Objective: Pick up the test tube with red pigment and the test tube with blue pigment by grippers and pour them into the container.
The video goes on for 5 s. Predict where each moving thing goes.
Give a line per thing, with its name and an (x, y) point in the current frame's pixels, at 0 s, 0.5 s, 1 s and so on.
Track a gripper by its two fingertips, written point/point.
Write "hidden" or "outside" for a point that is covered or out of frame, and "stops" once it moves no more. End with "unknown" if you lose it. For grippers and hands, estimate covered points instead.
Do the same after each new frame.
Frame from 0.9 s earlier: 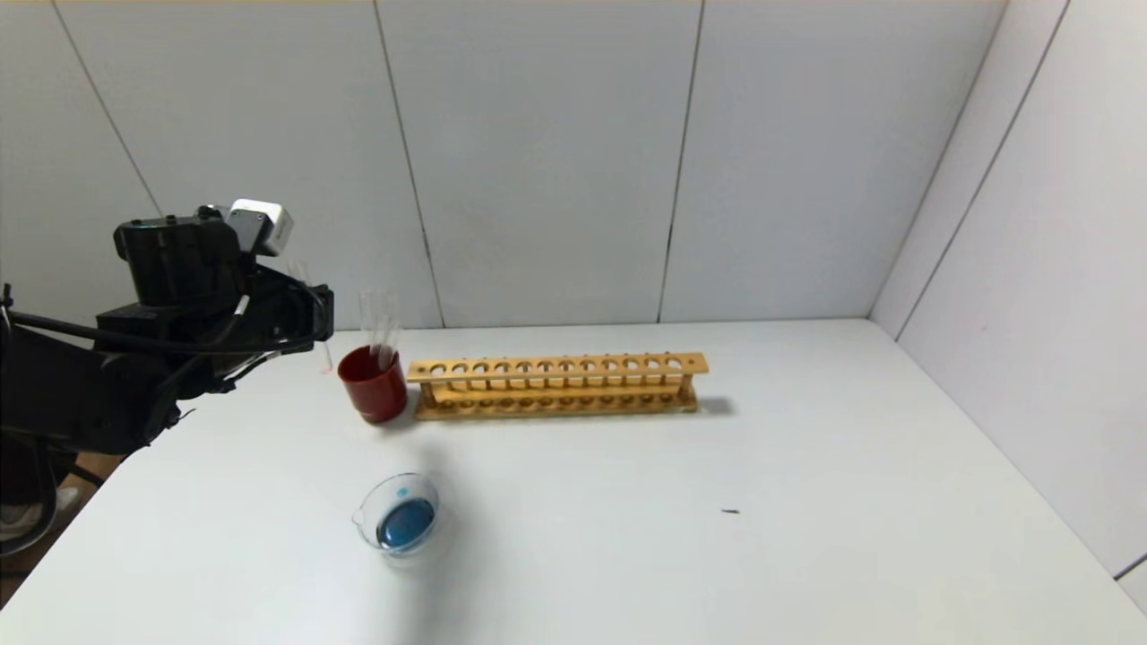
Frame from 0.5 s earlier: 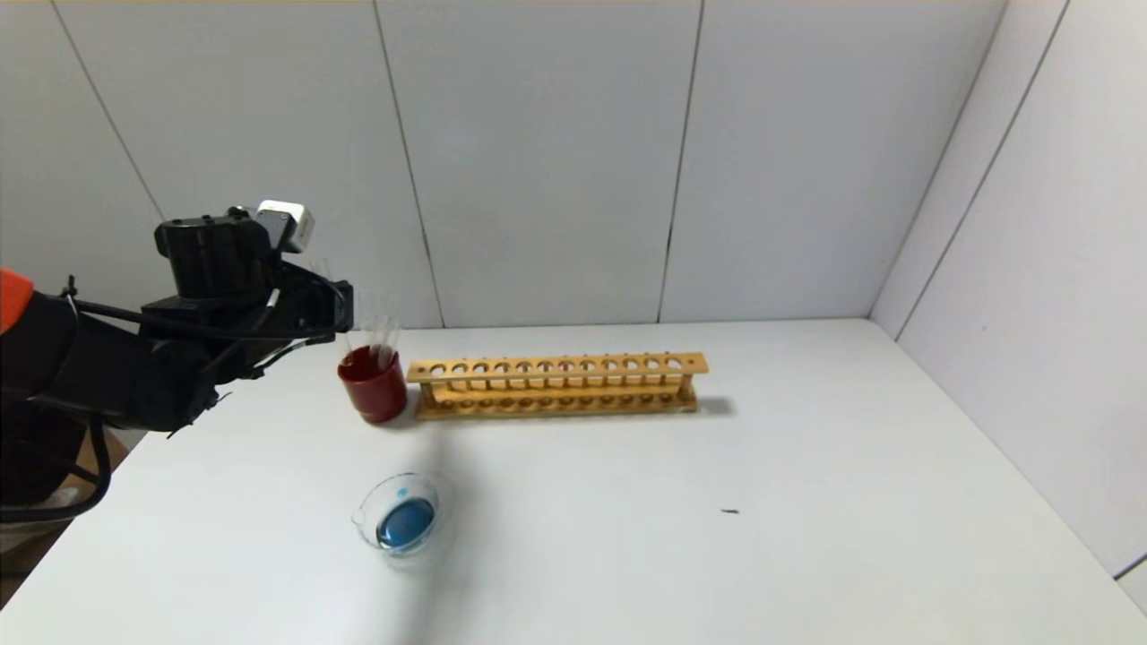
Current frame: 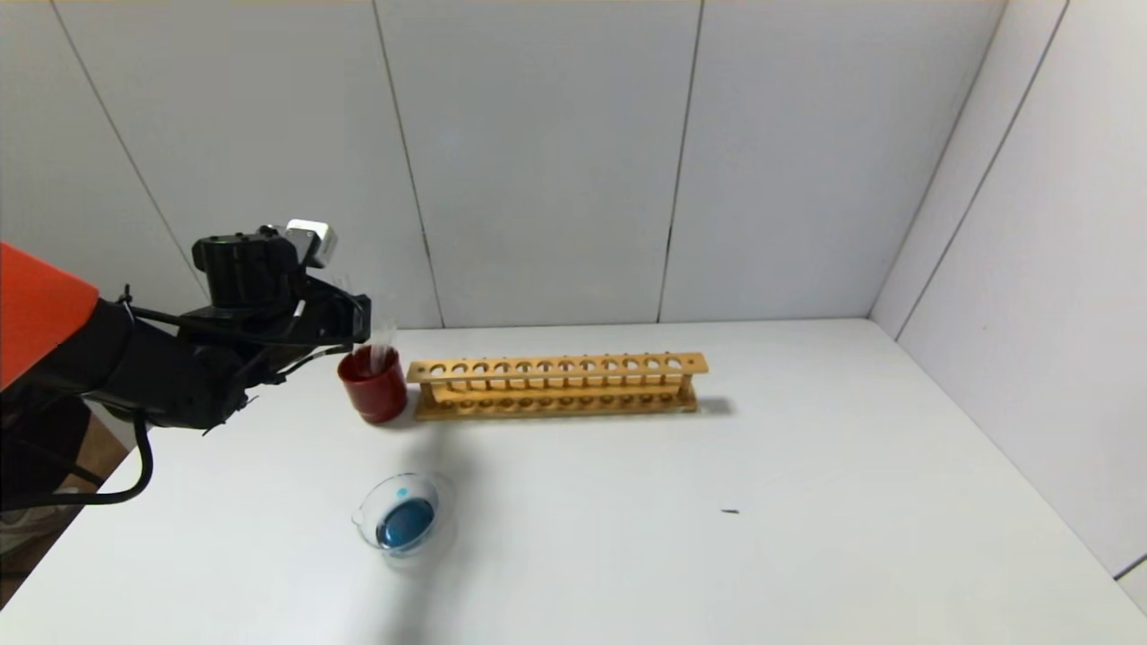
clear glass test tube: (357, 333) (351, 349) (348, 360) stops
robot's left gripper: (349, 292)/(361, 293) (332, 291)/(382, 297) (288, 262)/(369, 270) (113, 270)/(237, 275) outside outside outside outside stops

